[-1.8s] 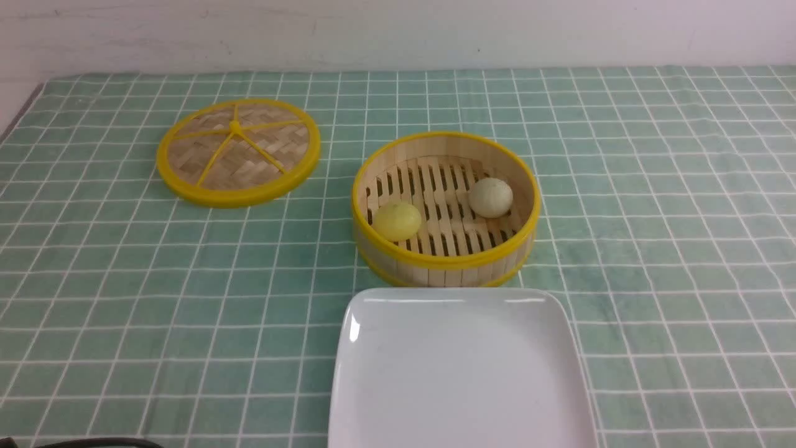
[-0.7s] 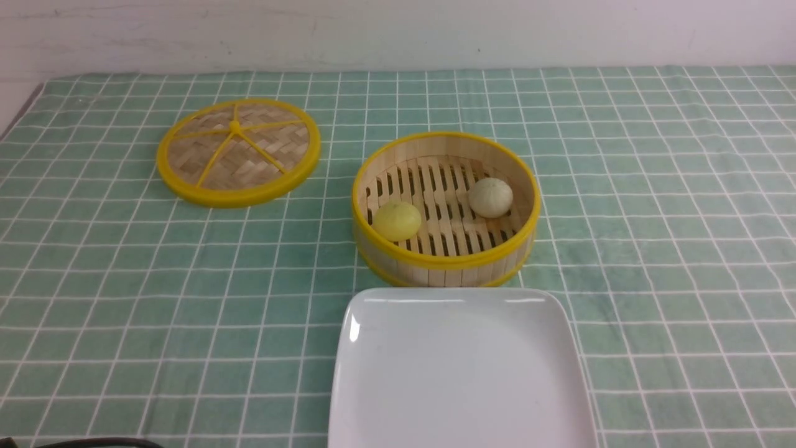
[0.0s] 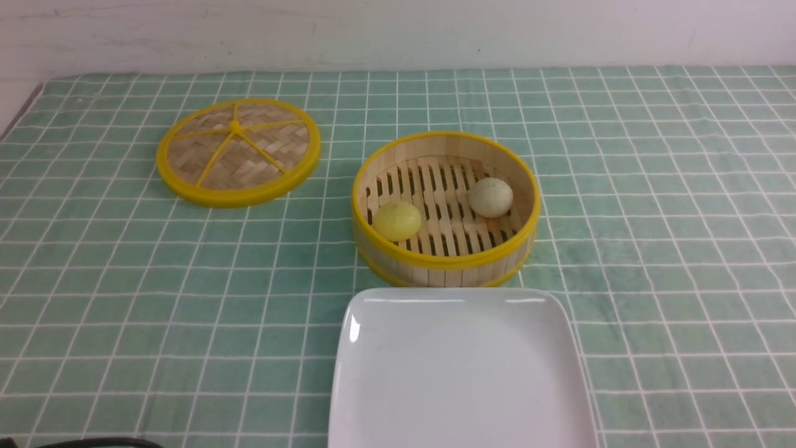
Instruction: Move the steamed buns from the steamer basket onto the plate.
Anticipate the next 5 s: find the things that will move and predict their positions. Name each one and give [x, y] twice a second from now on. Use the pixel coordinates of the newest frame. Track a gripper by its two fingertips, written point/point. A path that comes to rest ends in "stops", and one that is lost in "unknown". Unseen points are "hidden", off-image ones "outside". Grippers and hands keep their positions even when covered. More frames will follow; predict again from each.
robot's left gripper: outside outside outside outside [38, 419]/[49, 397] [83, 435]/[94, 414] [46, 353]/[79, 358] [132, 328]/[169, 342] [144, 320]/[188, 337] [148, 307]/[191, 319] [147, 306]/[190, 317]
robot's right gripper: outside outside outside outside outside outside outside outside [704, 46]/[717, 41] [562, 151]/[587, 133] [502, 162]/[525, 142]

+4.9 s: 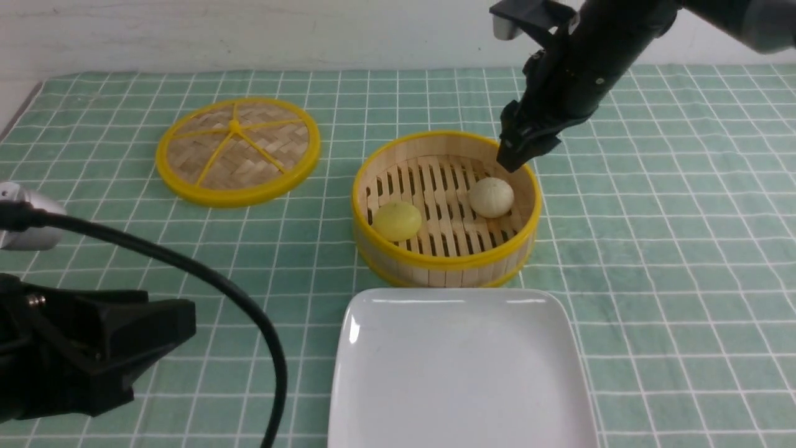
white steamed bun: [490, 197] [490, 197] [491, 196] [495, 129] [529, 26] [561, 123] [538, 325] [524, 326] [521, 333] stops
robot's left gripper: [147, 306]/[190, 317] [154, 313]/[195, 325] [153, 315]/[195, 326] [152, 314]/[194, 325] [146, 306]/[188, 317] [146, 306]/[188, 317] [146, 305]/[188, 316] [145, 304]/[188, 314] [145, 302]/[188, 312] [169, 278]/[208, 285] [253, 200]/[279, 210]
robot's right gripper: [504, 164]/[528, 144] [487, 179]/[511, 161] [489, 196]/[503, 186] [492, 147]/[493, 146] outside [592, 186]/[594, 185] [535, 321]/[536, 320] [524, 324]/[528, 319] [501, 276]/[528, 243] [611, 67]/[662, 21] [779, 59]/outside

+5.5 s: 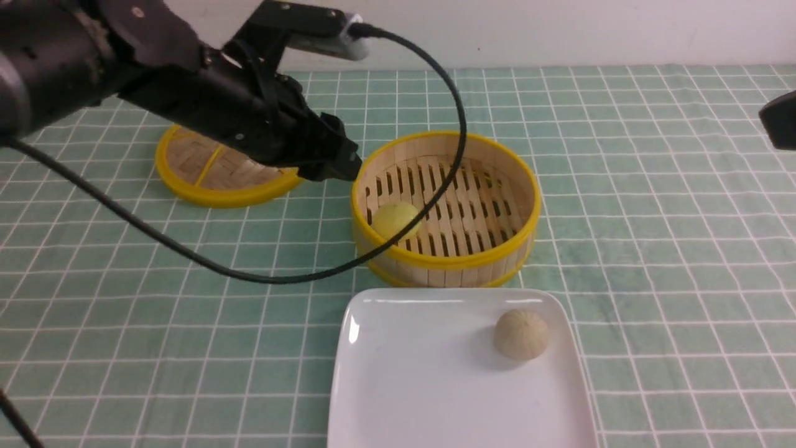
yellow steamed bun: [397, 220] [397, 220] [392, 189] [387, 151] [374, 220] [392, 301] [402, 351] [401, 356] stops
robot's left gripper: [328, 160]/[359, 171] [396, 201]/[421, 220] [392, 201]/[410, 217] [392, 131]/[393, 132] [367, 192]/[369, 193] [405, 334]/[406, 335] [404, 344]/[414, 350] [391, 242]/[428, 259] outside outside outside
robot's right gripper: [774, 123]/outside [785, 160]/outside [787, 164]/outside [788, 155]/outside [781, 133]/outside [780, 131]/outside [780, 132]/outside [776, 114]/outside outside outside outside

